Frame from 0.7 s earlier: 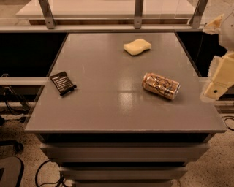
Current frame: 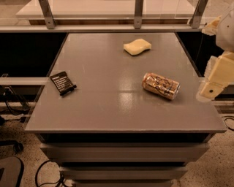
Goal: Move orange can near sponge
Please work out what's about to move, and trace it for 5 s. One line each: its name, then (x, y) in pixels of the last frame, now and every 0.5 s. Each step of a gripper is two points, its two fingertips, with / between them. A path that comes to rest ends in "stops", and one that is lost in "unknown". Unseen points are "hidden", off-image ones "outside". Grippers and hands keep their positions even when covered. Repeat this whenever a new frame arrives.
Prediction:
orange can: (161, 86) (161, 86) (161, 86) (161, 86) (161, 85) (160, 83) (156, 77) (155, 72) (153, 66) (152, 57) (152, 52)
robot gripper with yellow fingers: (202, 99)/(205, 81) (188, 100)/(190, 81) (174, 102)/(175, 82) (163, 103)/(165, 83) (163, 100)/(165, 83) (164, 94)/(167, 81) (160, 88)/(163, 76) (157, 84)/(161, 72) (156, 77)/(159, 65) (154, 68)/(158, 57) (154, 62)/(158, 51)

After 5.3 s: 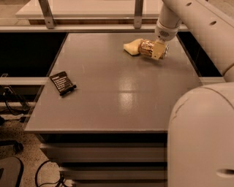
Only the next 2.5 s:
orange can: (153, 49) (156, 49) (157, 50) (158, 49) (159, 49) (160, 49)
robot gripper with yellow fingers: (155, 59)/(158, 49) (157, 59)/(160, 49) (158, 59)/(161, 49) (157, 60)/(161, 47) (156, 61)/(161, 46) (156, 62)/(161, 45)

